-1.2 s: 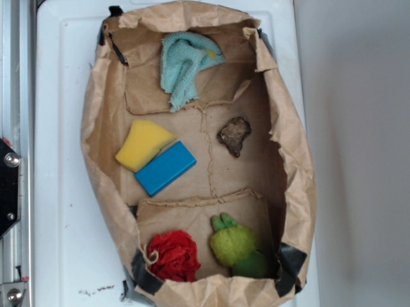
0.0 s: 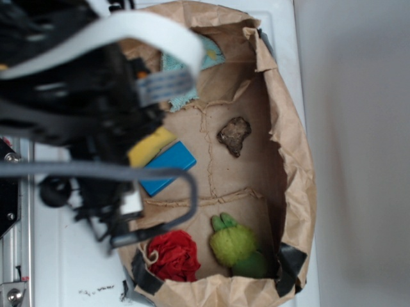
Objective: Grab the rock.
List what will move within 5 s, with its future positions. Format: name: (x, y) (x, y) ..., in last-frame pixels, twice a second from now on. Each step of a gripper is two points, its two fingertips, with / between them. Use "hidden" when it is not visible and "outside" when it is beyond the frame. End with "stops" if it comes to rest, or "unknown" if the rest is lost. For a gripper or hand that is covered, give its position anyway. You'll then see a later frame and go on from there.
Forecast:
brown rock: (234, 136) (234, 136) (234, 136) hidden hidden hidden hidden hidden hidden hidden (210, 164)
black robot gripper: (102, 106)/(86, 166) (168, 93)/(168, 153) (195, 99)/(191, 160) (202, 101)/(200, 162) (209, 101)/(210, 158) (216, 106)/(221, 158) (224, 112)/(231, 163) (236, 114)/(242, 161) (246, 120)/(250, 155) (233, 131)/(236, 163) (221, 143)/(223, 171)

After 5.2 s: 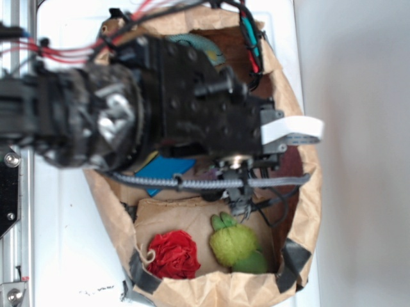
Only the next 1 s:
brown rock: (210, 164) (195, 163) (179, 162)
black robot gripper: (216, 147)/(218, 175) (203, 146)/(204, 176) (190, 144)/(191, 178)

